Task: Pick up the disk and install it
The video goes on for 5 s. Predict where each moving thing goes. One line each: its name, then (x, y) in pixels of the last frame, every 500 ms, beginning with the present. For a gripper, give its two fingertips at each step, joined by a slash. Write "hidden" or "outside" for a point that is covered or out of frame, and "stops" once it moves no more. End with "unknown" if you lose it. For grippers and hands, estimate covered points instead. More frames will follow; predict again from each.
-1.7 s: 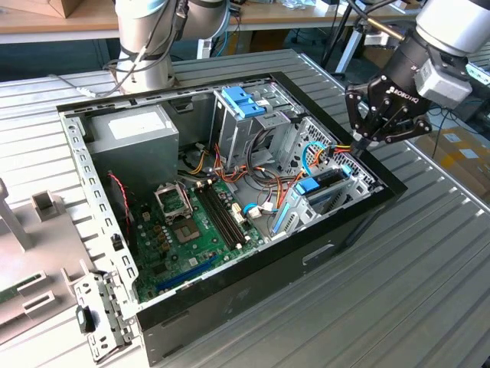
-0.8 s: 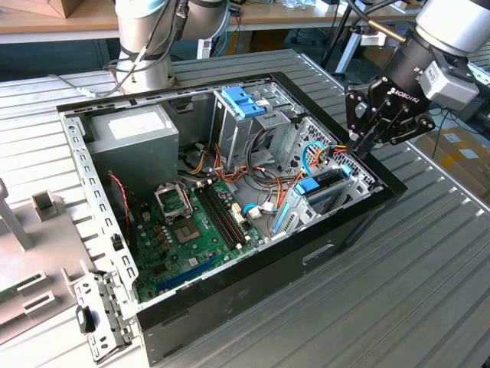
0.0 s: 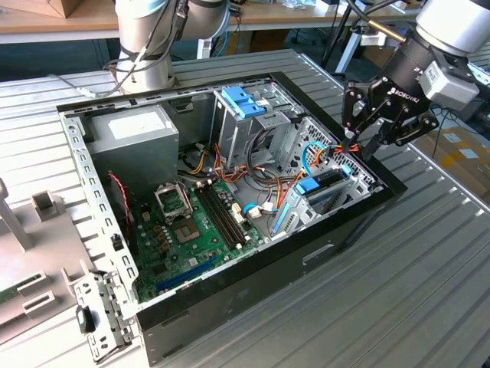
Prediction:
gripper: (347, 146)/(367, 152) (350, 145)/(369, 151) (353, 144)/(372, 150) (355, 143)/(374, 149) (357, 142)/(376, 148) (359, 141)/(378, 148) (361, 141)/(380, 147) (363, 140)/(382, 146) (365, 139)/(383, 145) stops

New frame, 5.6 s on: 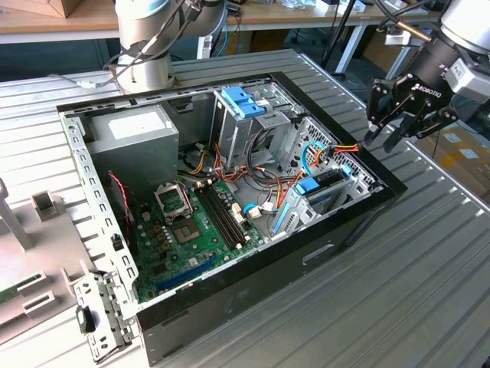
gripper: (370, 138)/(388, 144) (372, 137)/(390, 143) (374, 136)/(391, 142) (375, 136)/(393, 141) (378, 135)/(396, 140) (380, 134)/(397, 140) (376, 136)/(394, 141) (371, 137)/(389, 143) (366, 137)/(384, 143) (360, 140)/(377, 145) (356, 139)/(374, 144)

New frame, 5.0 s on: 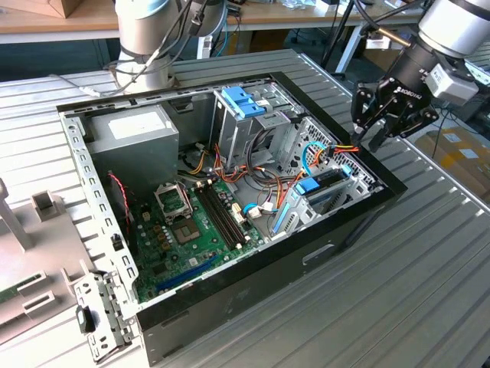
gripper: (356, 139)/(374, 144) (355, 141)/(373, 145) (355, 142)/(372, 146) (357, 143)/(370, 146) (361, 144)/(366, 145) (361, 144)/(366, 145) (361, 143)/(365, 144) (359, 142)/(363, 143) (359, 143)/(363, 144) stops

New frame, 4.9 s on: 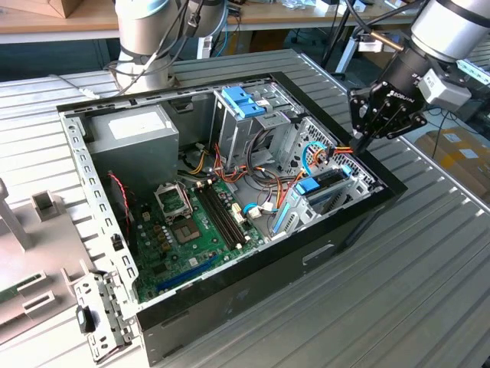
multicolored SATA power cable: (343, 150) (341, 151) (336, 154) (331, 156) (328, 157) (325, 158) (322, 159) stops
gripper: (355, 145)/(360, 146) (354, 146)/(358, 147) (352, 147)/(356, 148) (348, 149)/(352, 151) (343, 152)/(347, 153) (340, 153)/(344, 154) (337, 155)/(342, 156) stops

